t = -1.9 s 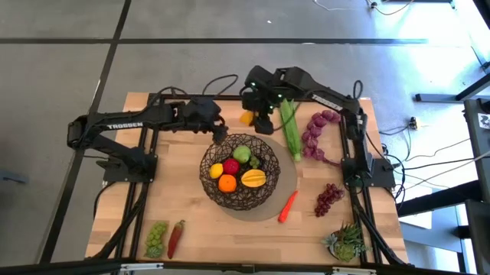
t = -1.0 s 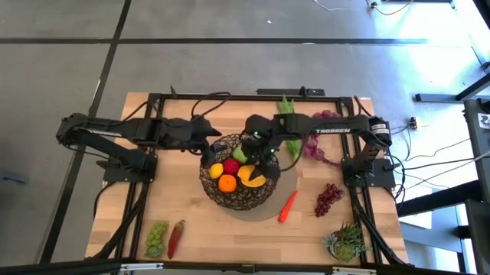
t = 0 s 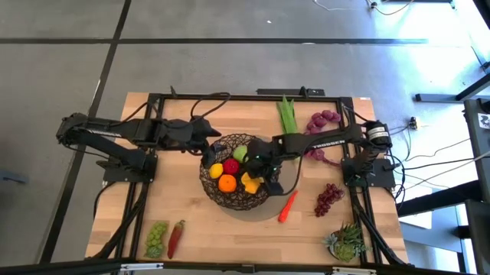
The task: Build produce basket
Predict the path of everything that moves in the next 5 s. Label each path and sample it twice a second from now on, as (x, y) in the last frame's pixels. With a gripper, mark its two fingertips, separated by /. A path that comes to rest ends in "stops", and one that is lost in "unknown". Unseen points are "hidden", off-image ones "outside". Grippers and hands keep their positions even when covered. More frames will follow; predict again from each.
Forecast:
yellow mango: (252, 185) (252, 192) (249, 194) (245, 191) stops
robot's left gripper: (223, 134)/(227, 146) (223, 135)/(227, 146) (223, 135)/(227, 146) (220, 144)/(224, 156) (197, 172)/(204, 179) (179, 207)/(189, 213) (181, 229)/(192, 236) stops
robot's right gripper: (257, 193)/(252, 183) (257, 200)/(251, 192) (256, 200)/(250, 192) (255, 189)/(249, 181) (254, 168)/(249, 157) (254, 155)/(249, 145) (256, 156)/(249, 145) (258, 157)/(250, 147) stops

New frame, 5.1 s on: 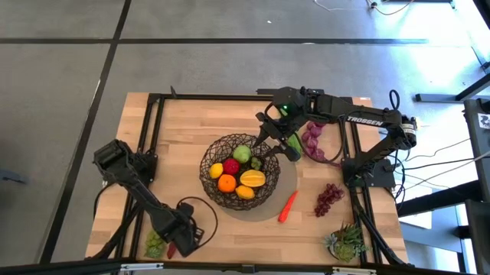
dark red chili pepper: (175, 238) (176, 238) (198, 203) (212, 184) (226, 165) (231, 155) (230, 150) stops
robot's left gripper: (180, 228)/(189, 232) (184, 229)/(188, 231) (206, 194)/(209, 197) (226, 153)/(228, 157) (228, 139)/(232, 142) (233, 137)/(237, 139) (235, 137)/(238, 140) (235, 135)/(238, 138) (235, 134)/(240, 138) stops
robot's right gripper: (261, 159)/(253, 149) (262, 157)/(254, 147) (268, 153)/(260, 142) stops

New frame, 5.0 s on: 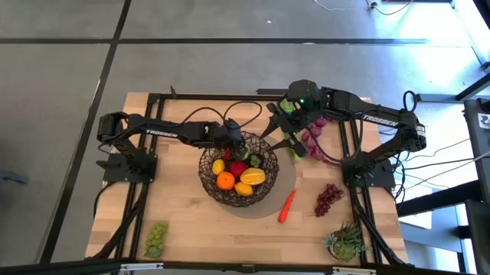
robot's left gripper: (238, 137)/(242, 141) (238, 138)/(242, 141) (237, 135)/(242, 139) (236, 137)/(241, 142) (237, 138)/(240, 142) (236, 137)/(241, 141) (235, 131)/(240, 135) (232, 128)/(236, 133) (231, 133)/(235, 140) (228, 139)/(231, 146) (228, 141)/(231, 148)
robot's right gripper: (266, 151)/(260, 140) (266, 151)/(260, 140) (266, 151)/(260, 140) (269, 151)/(262, 140) (269, 151)/(262, 140) (269, 151)/(262, 140) (270, 152)/(263, 141) (296, 156)/(289, 146) (304, 169)/(299, 159) (294, 179)/(288, 169) (280, 124)/(288, 120)

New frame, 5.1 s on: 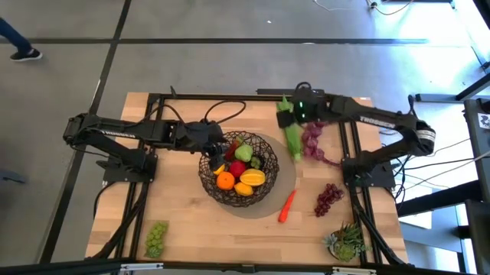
corn in green husk: (290, 128) (290, 128) (290, 128) (290, 128) (289, 128) (280, 122) (268, 104) (254, 92) (230, 101) (212, 110) (213, 118)
robot's left gripper: (228, 141)/(231, 148) (229, 141)/(231, 149) (229, 143)/(232, 151) (229, 144)/(232, 151) (229, 144)/(232, 151) (229, 144)/(231, 151) (228, 140)/(230, 148) (207, 129)/(210, 136) (201, 134)/(204, 142) (198, 142)/(199, 150) (196, 142)/(197, 151)
robot's right gripper: (281, 117)/(289, 115) (280, 110)/(288, 110) (283, 114)/(291, 113) (284, 118)/(290, 117) (285, 117)/(285, 117) (278, 107)/(278, 107) (270, 83)/(270, 83) (243, 75)/(243, 75) (217, 87)/(217, 87) (207, 107)/(207, 107) (215, 116)/(215, 116)

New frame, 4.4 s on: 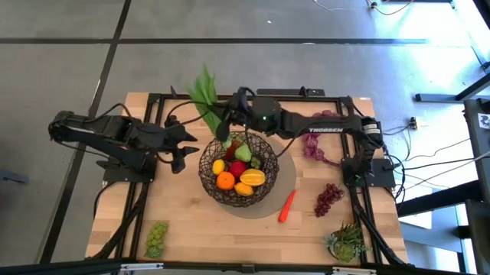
corn in green husk: (211, 108) (213, 117) (214, 125) (215, 131) stops
robot's left gripper: (198, 140)/(200, 148) (196, 142)/(197, 151) (196, 142)/(197, 151) (196, 142)/(197, 150) (196, 142)/(197, 150) (196, 142)/(198, 150) (196, 142)/(197, 150) (188, 144)/(191, 151) (188, 143)/(191, 151) (191, 139)/(194, 145) (198, 138)/(201, 145)
robot's right gripper: (207, 104)/(207, 104) (213, 115)/(213, 115) (217, 119)/(217, 119) (214, 128)/(214, 128) (214, 129)/(214, 128) (213, 131)/(215, 125) (213, 124)/(216, 116) (228, 126)/(231, 116) (274, 116)/(280, 110) (311, 147)/(315, 140) (330, 158)/(336, 153)

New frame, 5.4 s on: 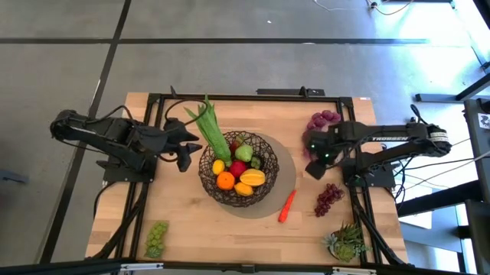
orange carrot: (287, 207) (287, 207) (285, 205) (282, 205) (280, 205) (285, 204) (297, 197) (284, 179) (253, 150) (248, 140) (250, 141)
robot's right gripper: (314, 172)/(318, 166) (297, 191)/(294, 184) (293, 201)/(287, 194) (288, 205)/(286, 201) (285, 203)/(285, 203) (291, 203)/(290, 202) (306, 202)/(306, 201) (302, 179)/(302, 178) (258, 144)/(259, 144) (249, 146)/(249, 145) (256, 147)/(256, 146)

